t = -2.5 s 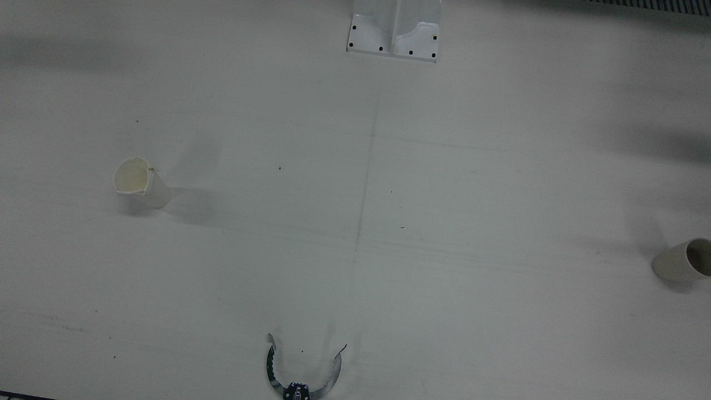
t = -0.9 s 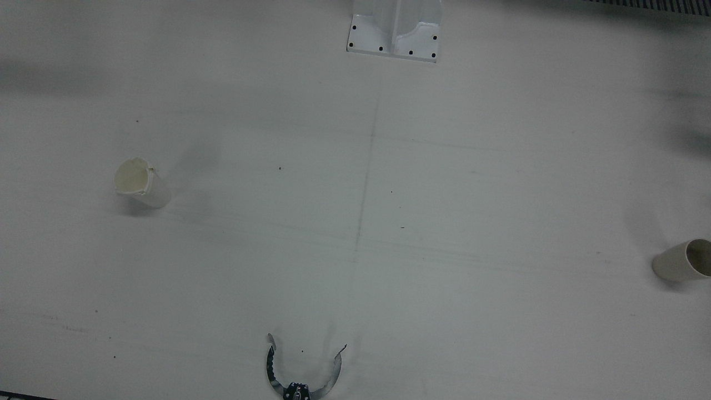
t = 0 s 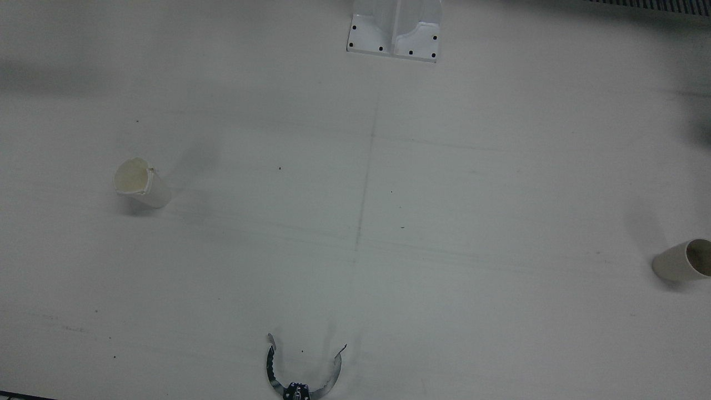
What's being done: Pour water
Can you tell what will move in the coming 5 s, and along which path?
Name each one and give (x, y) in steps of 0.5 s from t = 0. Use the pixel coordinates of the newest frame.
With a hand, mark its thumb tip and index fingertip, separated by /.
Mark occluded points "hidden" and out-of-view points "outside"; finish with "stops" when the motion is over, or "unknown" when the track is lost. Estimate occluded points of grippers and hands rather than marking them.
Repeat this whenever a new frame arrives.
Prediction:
right robot hand: outside outside outside outside (695, 227)/(710, 320) (684, 229)/(710, 323) (674, 230)/(710, 325) (673, 231)/(710, 325) (672, 231)/(708, 321) (672, 231)/(696, 303) (671, 230)/(684, 285)

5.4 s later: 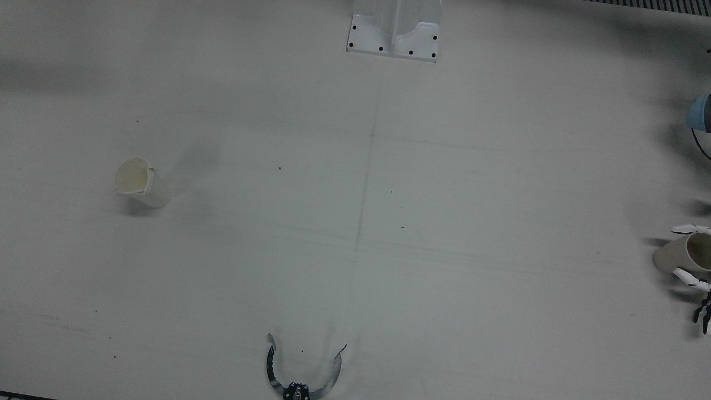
paper cup with dark interior: (685, 254) (688, 254) (691, 254) (694, 254) (698, 251) stops
left robot hand: outside outside outside (56, 149)/(0, 222) (112, 139)/(23, 223) (142, 142)/(52, 228) (162, 149)/(82, 235) (172, 151)/(98, 235) (174, 155)/(111, 226) (169, 161)/(123, 210) (164, 167)/(135, 193)
right robot hand: (671, 230)/(674, 270) (673, 233)/(676, 270) (675, 237)/(678, 270) (676, 240)/(680, 270) (680, 236)/(683, 267) stops

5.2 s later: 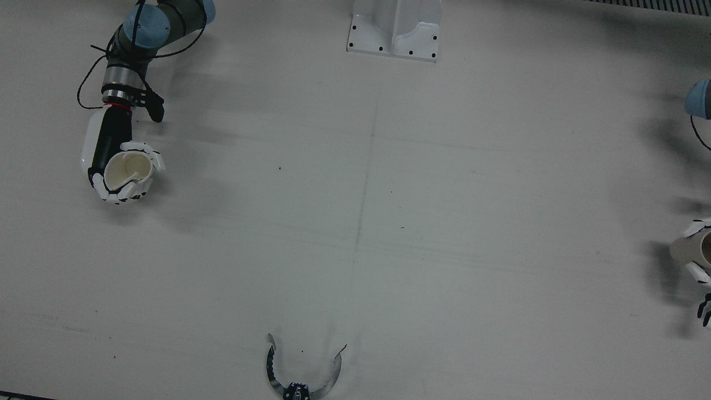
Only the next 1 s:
white paper cup with dented rim: (132, 172) (90, 168) (62, 166)
paper cup with dark interior: (701, 248) (607, 238) (545, 231)
left robot hand: (162, 169)/(139, 187) (121, 166)/(97, 185) (94, 164)/(70, 183)
right robot hand: (683, 234)/(687, 264) (588, 220)/(584, 249) (526, 210)/(518, 239)

